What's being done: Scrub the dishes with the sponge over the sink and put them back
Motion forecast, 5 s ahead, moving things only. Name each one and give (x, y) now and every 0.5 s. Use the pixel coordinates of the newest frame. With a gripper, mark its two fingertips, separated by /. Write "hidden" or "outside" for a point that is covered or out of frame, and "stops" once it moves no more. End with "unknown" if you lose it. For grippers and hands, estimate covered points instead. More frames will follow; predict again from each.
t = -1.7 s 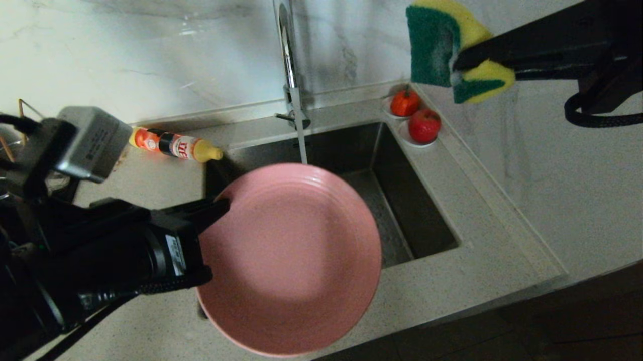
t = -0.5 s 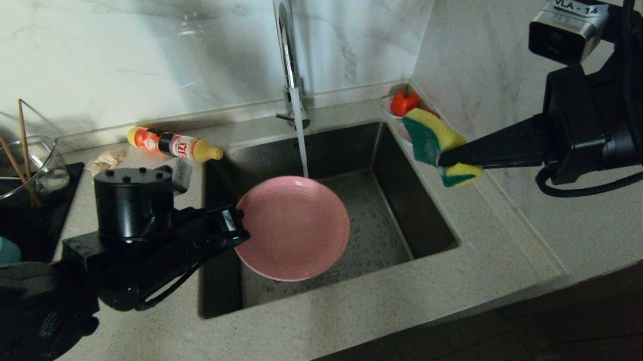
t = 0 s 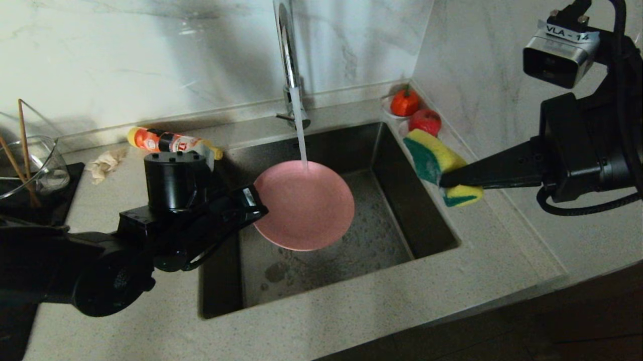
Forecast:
pink plate: (301, 205) (306, 194) (310, 189) (316, 196) (311, 198) (276, 182) (241, 162) (213, 138) (198, 89) (189, 70) (183, 69)
yellow and green sponge: (442, 167) (451, 192) (456, 210) (455, 214) (454, 217) (446, 216) (446, 218) (444, 219) (442, 220) stops
robot's left gripper: (255, 194)/(255, 194) (261, 182)/(261, 181) (266, 178)/(267, 177) (273, 184)/(274, 184) (268, 184)/(269, 184) (230, 167)/(230, 167) (188, 146)/(189, 146) (150, 118)/(151, 118) (125, 68)/(126, 68) (107, 38)/(108, 39) (101, 40)/(102, 40)
robot's right gripper: (445, 183)/(446, 183) (457, 216)/(457, 216) (461, 229)/(461, 229) (461, 234)/(461, 234) (459, 237)/(459, 237) (448, 234)/(449, 234) (450, 239)/(451, 240) (448, 240)/(449, 240) (445, 240)/(446, 240) stops

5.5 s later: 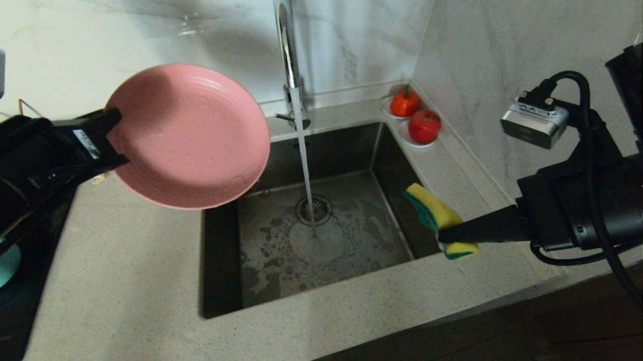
pink plate: (187, 136) (134, 201) (93, 236) (95, 240) (110, 234) (119, 236) stops
yellow and green sponge: (440, 221) (448, 215) (447, 213) (448, 213) (451, 211) (453, 211) (455, 212) (460, 212) (475, 224) (489, 235) (495, 229)
robot's left gripper: (118, 114)/(119, 113) (65, 186)/(66, 186) (16, 234)/(17, 233) (29, 249)/(30, 249) (58, 254)/(59, 253) (61, 259)/(86, 245) (41, 229)/(86, 206) (75, 202)/(119, 179) (98, 213)/(126, 207) (51, 221)/(52, 221) outside
robot's right gripper: (443, 240)/(444, 240) (451, 235)/(451, 235) (450, 232)/(450, 232) (450, 230)/(451, 230) (454, 228)/(454, 228) (456, 228)/(457, 228) (456, 231)/(457, 231) (463, 229)/(464, 229) (484, 246)/(485, 246) (493, 252)/(494, 252) (501, 248)/(502, 247)

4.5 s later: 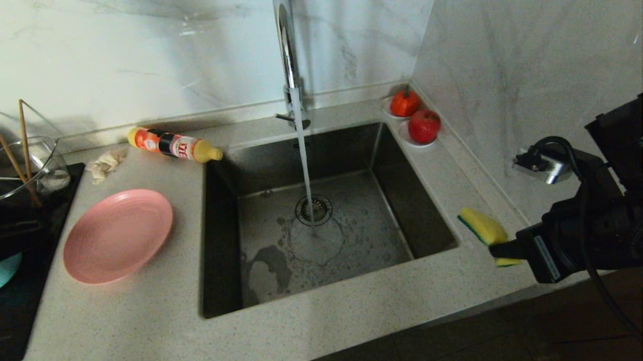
yellow and green sponge: (490, 236) (496, 229) (494, 222) (492, 222) (495, 230) (498, 244) (497, 250) (495, 243) (489, 234) (481, 229) (475, 229)
robot's left gripper: (41, 228)/(42, 228) outside outside outside outside stops
robot's right gripper: (494, 252)/(495, 252) (502, 247)/(503, 247) (498, 236)/(499, 236) (495, 238)/(496, 238) (496, 247)/(497, 246) (508, 258)/(509, 257) (501, 266)/(501, 266) (498, 251)/(499, 250) (494, 252)/(495, 252) (478, 247)/(479, 247) (473, 248)/(474, 248)

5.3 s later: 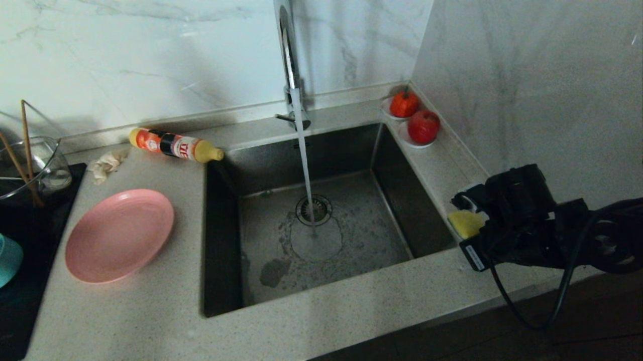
yellow and green sponge: (471, 229) (472, 225) (463, 225) (460, 224) stops
robot's right gripper: (470, 244)/(471, 244) (471, 241)/(477, 238) (461, 243)/(490, 228) (462, 242)/(500, 221) (470, 235)/(512, 216) (467, 229)/(512, 208) (459, 223)/(506, 202) (484, 187)/(504, 180) (541, 169)/(542, 169) outside outside

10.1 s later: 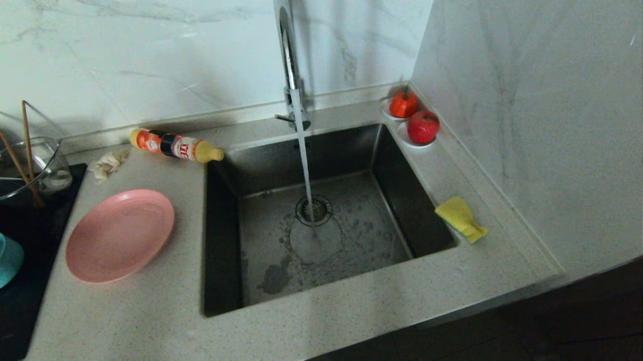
robot's left gripper: outside outside outside (186, 119)/(187, 119) (262, 151)/(263, 150) (275, 147)/(275, 147) (278, 125)/(279, 125) (280, 128)/(280, 128) (281, 119)/(281, 119) stops

